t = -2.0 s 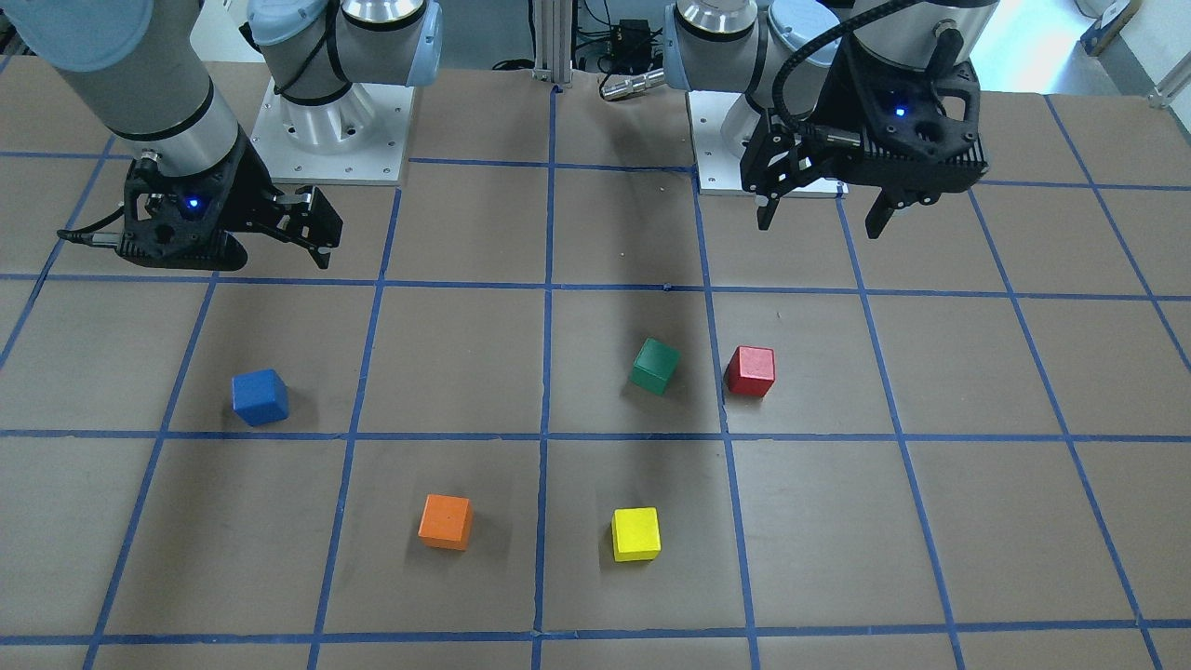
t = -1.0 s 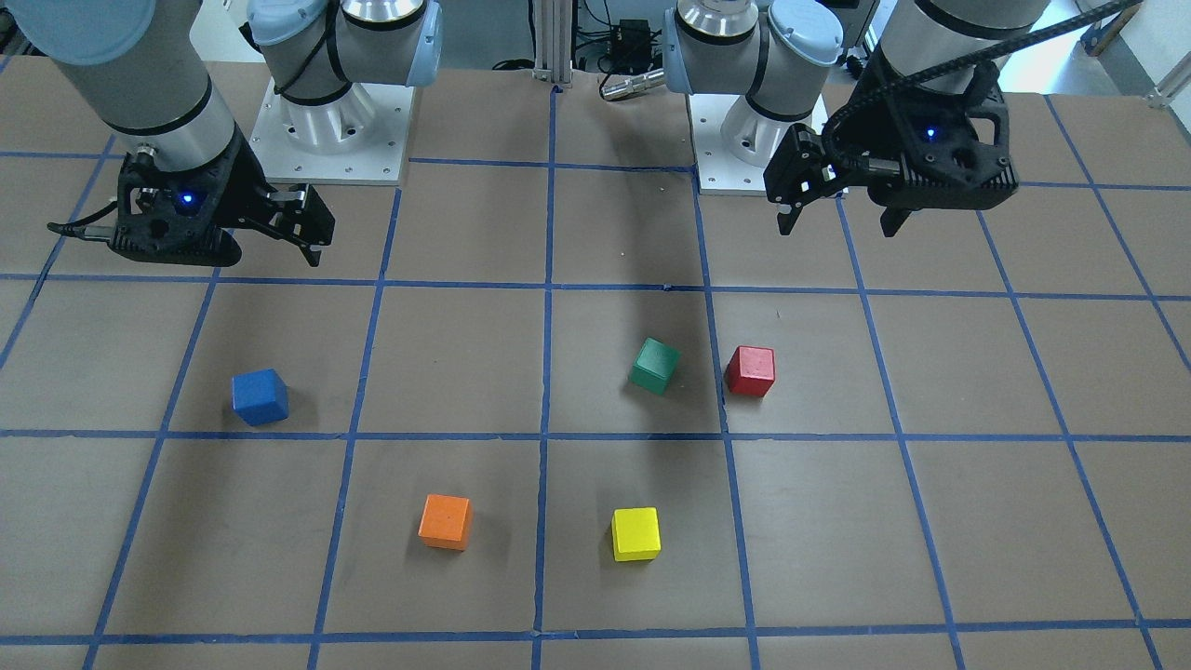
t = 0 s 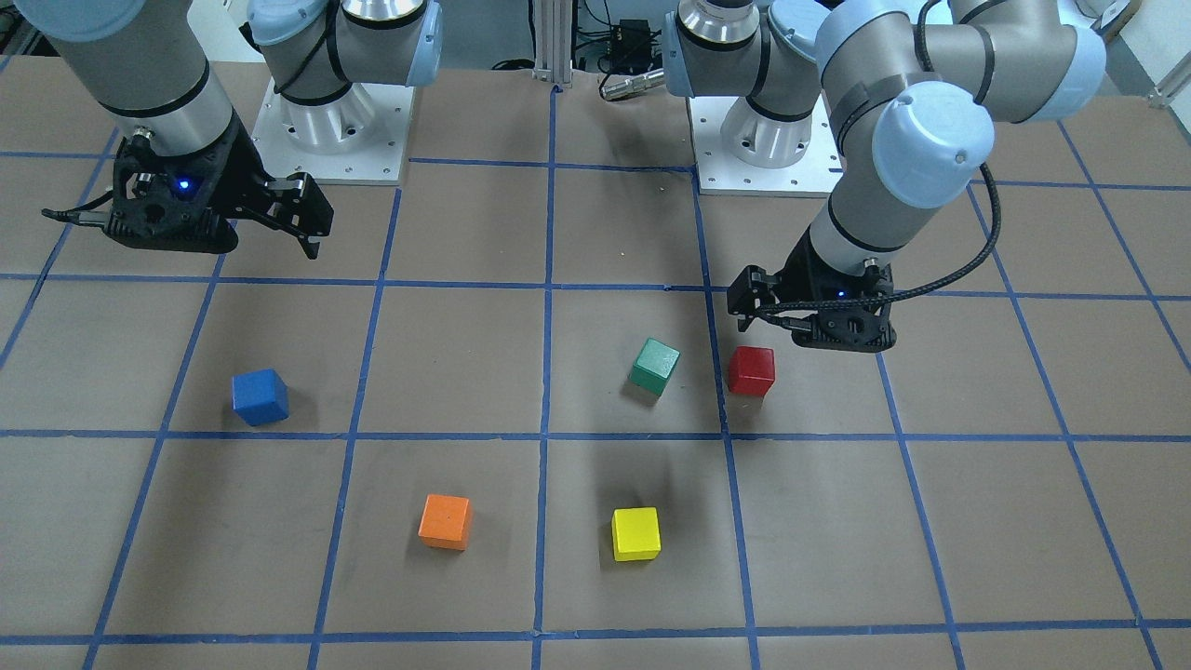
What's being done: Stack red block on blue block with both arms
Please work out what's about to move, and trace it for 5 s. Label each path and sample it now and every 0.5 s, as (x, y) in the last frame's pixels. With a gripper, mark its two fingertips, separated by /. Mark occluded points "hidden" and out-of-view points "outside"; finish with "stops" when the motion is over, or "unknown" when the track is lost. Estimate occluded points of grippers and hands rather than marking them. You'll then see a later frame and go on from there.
red block: (750, 370) (750, 370) (749, 371) (738, 377) (727, 384) hidden hidden hidden hidden (538, 435) (538, 435)
robot's left gripper: (820, 330)/(747, 326) (794, 350)/(729, 340) (788, 366)/(726, 354) (779, 378)/(734, 369) (781, 383)/(741, 377) (657, 392)/(614, 389) (570, 411)/(529, 408) (561, 428)/(521, 425) (578, 430)/(509, 425) (659, 408)/(577, 396) (773, 329)/(685, 309)
robot's right gripper: (314, 253)/(225, 248) (313, 252)/(225, 247) (316, 252)/(228, 248) (318, 252)/(232, 248) (319, 252)/(232, 248) (321, 253)/(235, 249) (320, 254)/(235, 249) (320, 254)/(235, 249) (309, 247)/(222, 241) (312, 252)/(225, 246) (329, 270)/(246, 265)

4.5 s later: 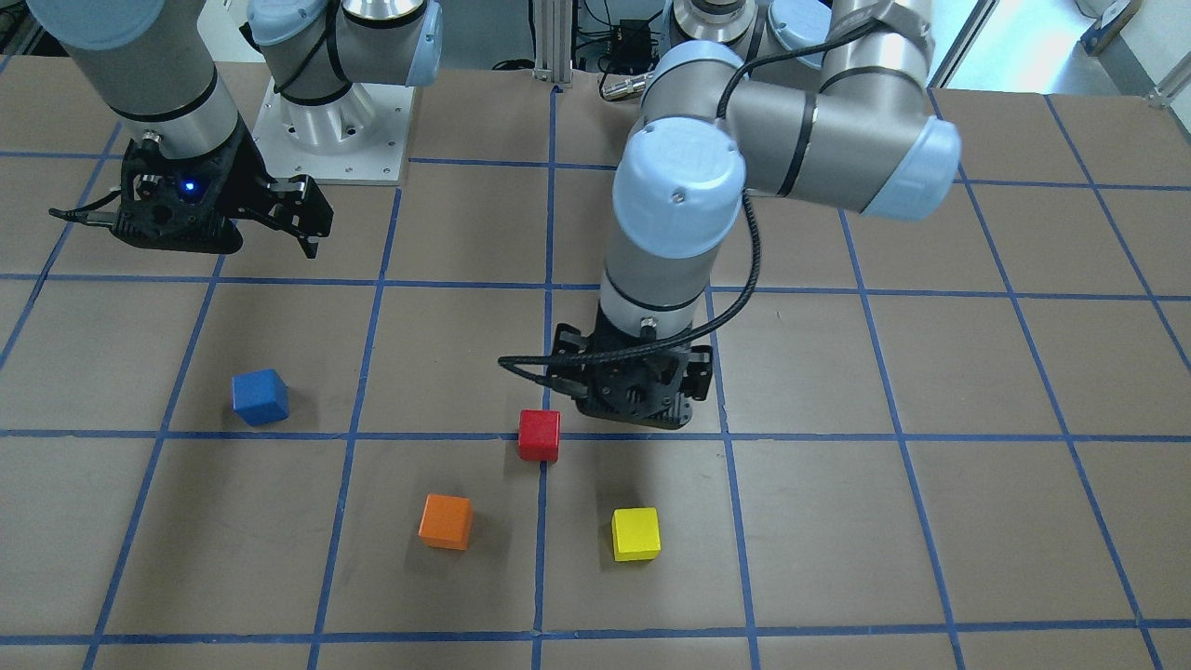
red block: (538, 435) (538, 435) (538, 435) (538, 435) (538, 435) (538, 435) (538, 435) (538, 435) (537, 435) (500, 429) (395, 411)
robot's left gripper: (651, 412)/(569, 401) (767, 335)/(679, 314) (827, 251)/(735, 235) (847, 257)/(755, 244) (853, 259)/(758, 244) stops
robot's right gripper: (312, 251)/(224, 246) (327, 267)/(243, 263) (418, 324)/(341, 328) (508, 375)/(432, 382) (549, 396)/(473, 406) (549, 416)/(477, 422) (557, 425)/(488, 424) (572, 426)/(507, 424) (561, 427)/(522, 424) (546, 415)/(503, 411) (422, 399)/(373, 392)

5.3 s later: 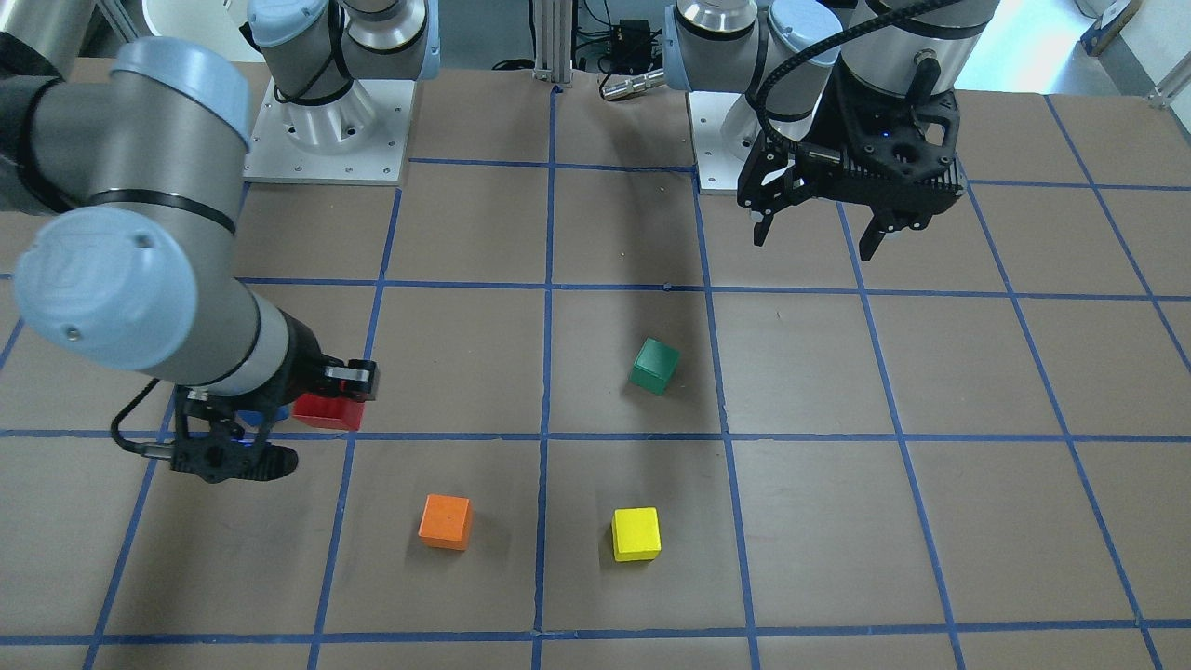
red block: (329, 400) (280, 398) (231, 395) (222, 393) (225, 391) (228, 388) (232, 384) (235, 385) stops
robot's right gripper: (327, 382)/(278, 378) (248, 375)/(199, 375) (244, 380)/(198, 383) (256, 377)/(211, 381) (261, 377)/(216, 382) (253, 375)/(209, 383) (256, 372)/(213, 379) (257, 375)/(214, 383) (260, 377)/(217, 385) (268, 377)/(225, 385) (271, 377)/(228, 385)

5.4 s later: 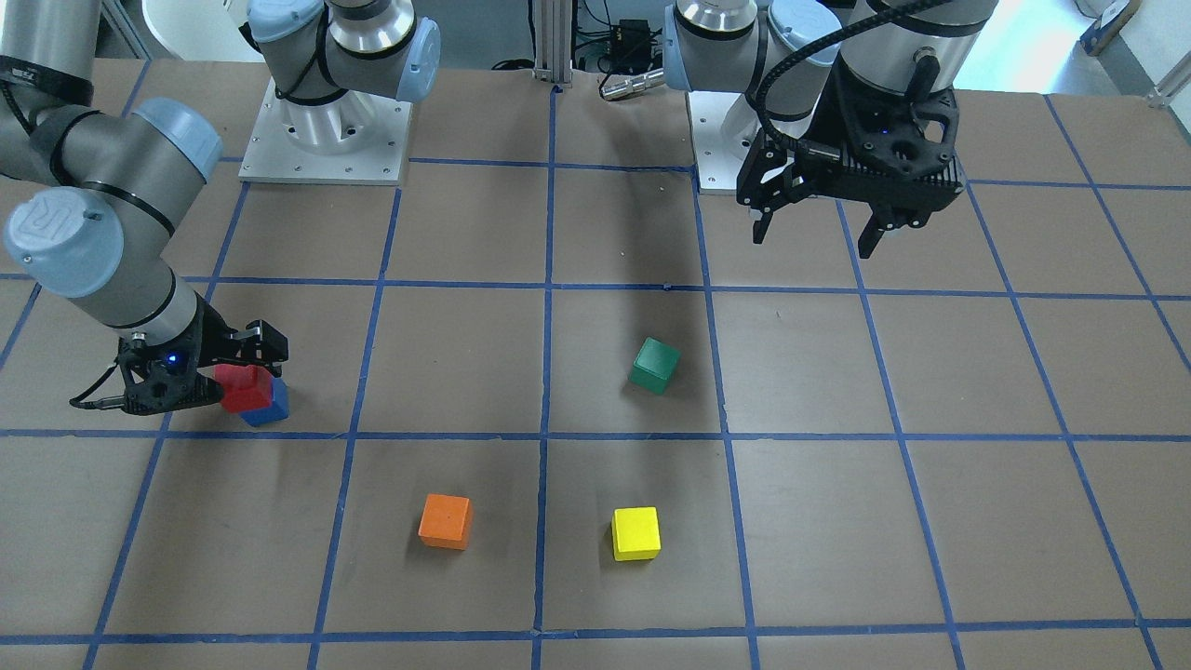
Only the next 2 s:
robot's right gripper: (277, 371)/(205, 384) (250, 344)/(171, 357) (262, 284)/(171, 291) (337, 264)/(245, 268) (342, 265)/(252, 261)

